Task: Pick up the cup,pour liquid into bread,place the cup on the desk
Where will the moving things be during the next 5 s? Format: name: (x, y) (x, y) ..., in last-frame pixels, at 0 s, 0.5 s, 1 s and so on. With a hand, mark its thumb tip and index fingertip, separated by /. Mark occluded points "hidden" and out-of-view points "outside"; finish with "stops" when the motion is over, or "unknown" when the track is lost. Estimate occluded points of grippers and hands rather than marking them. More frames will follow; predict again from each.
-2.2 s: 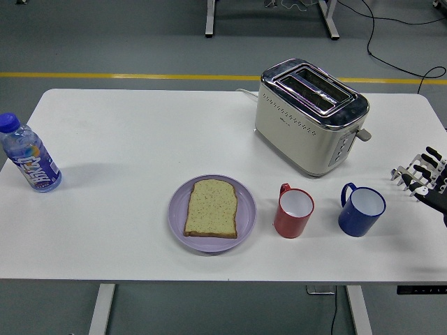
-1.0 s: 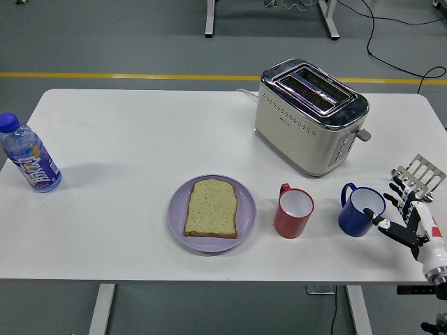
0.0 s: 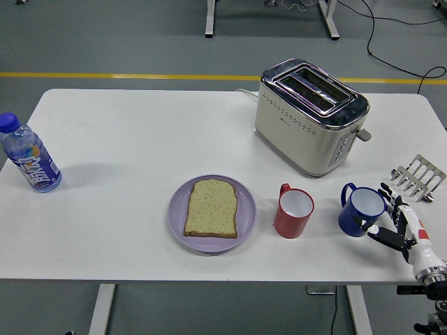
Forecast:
five-fingered robot hand: (354, 217)/(381, 184) (351, 216)/(379, 183) (349, 213)/(378, 181) (345, 211)/(375, 179) (342, 210)/(372, 179) (341, 209)/(371, 179) (344, 207)/(375, 178) (345, 205)/(372, 179) (345, 204)/(371, 180) stops

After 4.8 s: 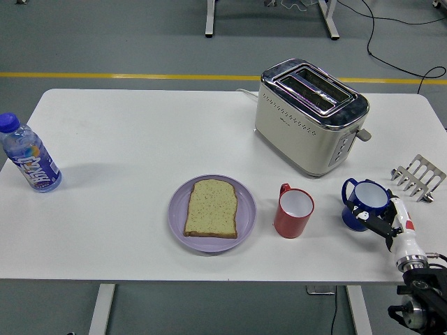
blue mug: (365, 205) (367, 204) (370, 202) (371, 197) (379, 185) (381, 173) (369, 167) (357, 154) (338, 138) (306, 134) (275, 140)
five-fingered robot hand: (346, 202)/(367, 181) (349, 202)/(369, 181) (351, 199)/(374, 180) (352, 194)/(375, 175) (360, 183)/(384, 163) (361, 171)/(386, 151) (349, 165)/(374, 144) (336, 154)/(361, 130) (317, 140)/(342, 114) (285, 137)/(309, 110) (255, 145)/(278, 114)

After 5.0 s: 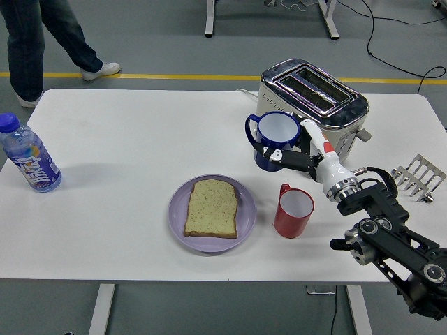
blue mug: (275, 140) (246, 144) (219, 149) (214, 147) (212, 144) (217, 141) (220, 141) (222, 145) (221, 148) (218, 146) (214, 144)
five-fingered robot hand: (255, 145)/(278, 114) (227, 151)/(249, 118) (200, 158)/(222, 123) (196, 158)/(216, 121) (195, 161)/(210, 120) (202, 162)/(202, 121) (208, 164)/(199, 125) (217, 168)/(200, 133) (223, 171)/(197, 139) (224, 168)/(192, 139) (221, 166)/(187, 137)

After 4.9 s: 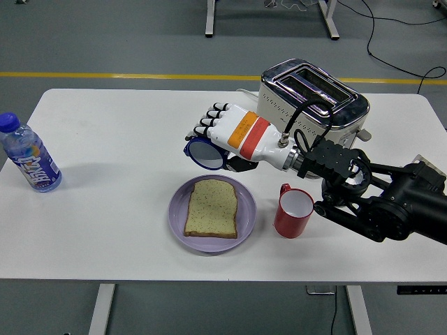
blue mug: (213, 145) (217, 142) (219, 144) (227, 143) (235, 144) (240, 140) (262, 137) (301, 132) (344, 134) (372, 145) (377, 159)
five-fingered robot hand: (221, 166)/(186, 138) (223, 163)/(191, 132) (223, 167)/(193, 134) (220, 167)/(203, 128) (223, 167)/(216, 126) (225, 155)/(232, 116) (244, 144)/(262, 110) (282, 134)/(306, 105) (325, 134)/(352, 108) (353, 145)/(380, 121) (357, 160)/(383, 137)

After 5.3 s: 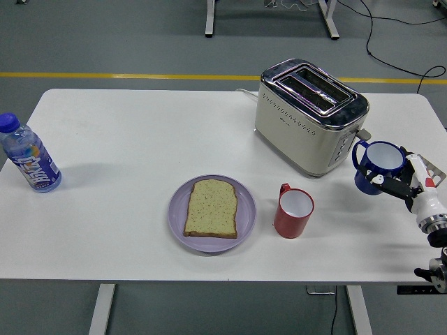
blue mug: (379, 167) (374, 177) (369, 189) (364, 198) (362, 206) (362, 209) stops
five-fingered robot hand: (358, 167)/(384, 145) (354, 178)/(379, 156) (350, 190)/(373, 168) (345, 200)/(368, 177) (344, 207)/(366, 183) (344, 211)/(366, 187) (344, 213)/(367, 189) (345, 213)/(368, 185) (344, 212)/(367, 179) (344, 214)/(367, 178) (344, 216)/(368, 177)

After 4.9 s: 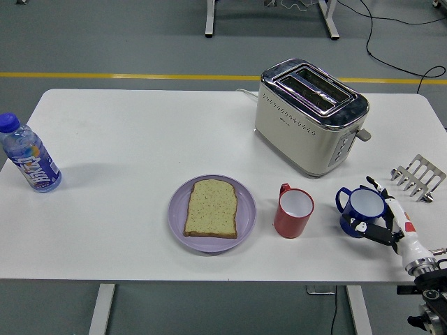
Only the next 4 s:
five-fingered robot hand: (344, 216)/(367, 177) (346, 215)/(372, 176) (346, 198)/(372, 156) (364, 160)/(397, 121) (412, 170)/(415, 138) (430, 174)/(419, 152) (438, 177)/(424, 158) stops

